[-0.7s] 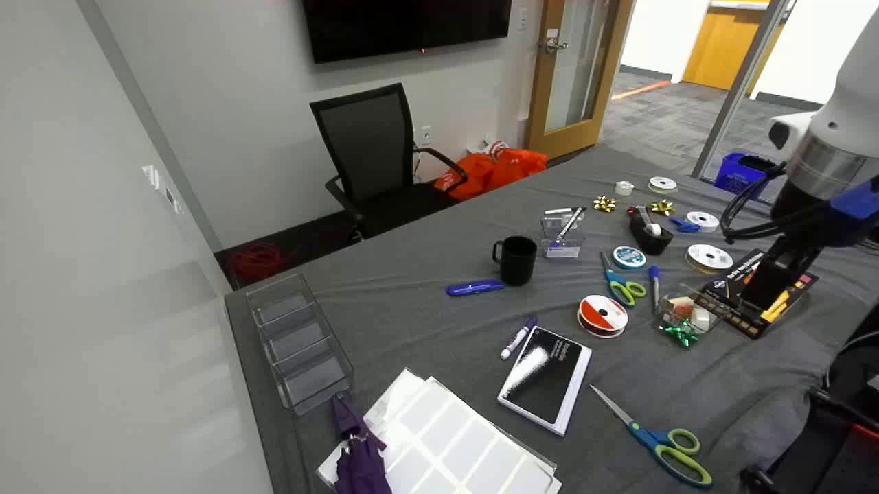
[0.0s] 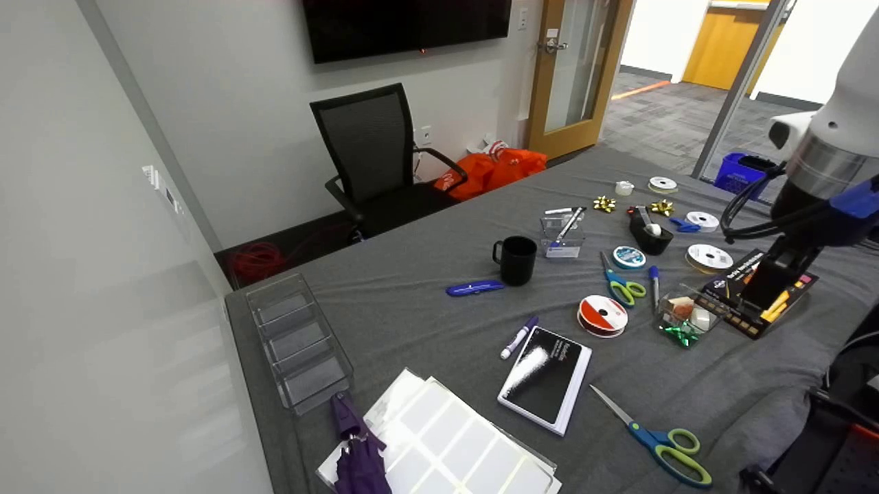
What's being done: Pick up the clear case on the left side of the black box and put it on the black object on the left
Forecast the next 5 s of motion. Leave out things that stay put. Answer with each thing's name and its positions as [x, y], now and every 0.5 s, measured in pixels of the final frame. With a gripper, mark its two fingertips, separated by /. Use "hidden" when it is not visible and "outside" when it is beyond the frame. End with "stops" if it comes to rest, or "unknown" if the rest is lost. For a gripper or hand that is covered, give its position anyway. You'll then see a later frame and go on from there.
clear plastic case with bows: [691, 314] [691, 314] [691, 314] [691, 314] [691, 314] [691, 314] [691, 314] [691, 314] [691, 314] [683, 309] [675, 305]
gripper: [780, 267]/[748, 307] [743, 253]/[711, 281] [729, 268]/[702, 291] [718, 264]/[698, 289] [712, 263]/[692, 288] [696, 281]/[675, 304] [699, 292]/[678, 317] [690, 299]/[670, 323] [680, 321]/[664, 340] [670, 332]/[665, 338] [660, 323]/[659, 324]

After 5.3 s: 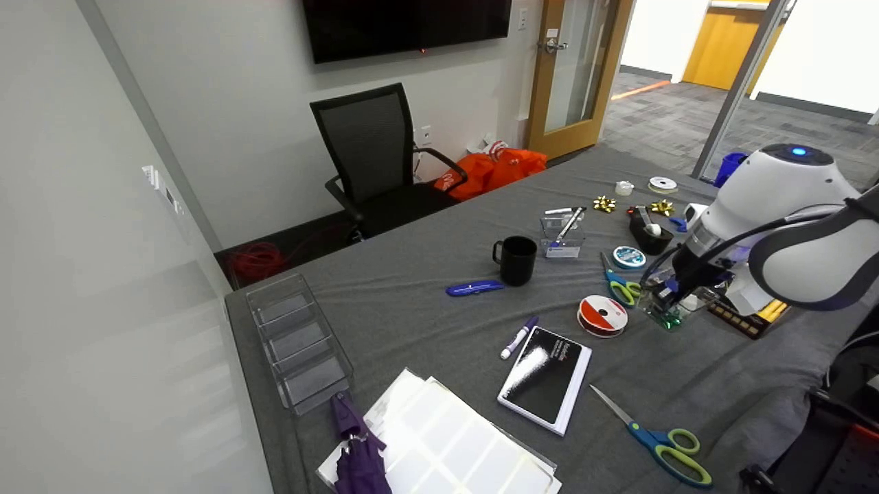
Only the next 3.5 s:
clear plastic case with bows: [677, 298] [677, 290] [671, 295] [655, 316] [615, 339] [579, 348] [559, 357] [552, 360]
gripper: [657, 310]/[656, 311] [658, 299]/[656, 300] [650, 302]/[649, 303] [625, 320]/[623, 320] [581, 345]/[579, 345] [553, 343]/[551, 342] [534, 349]/[533, 348] [542, 345]/[524, 338]

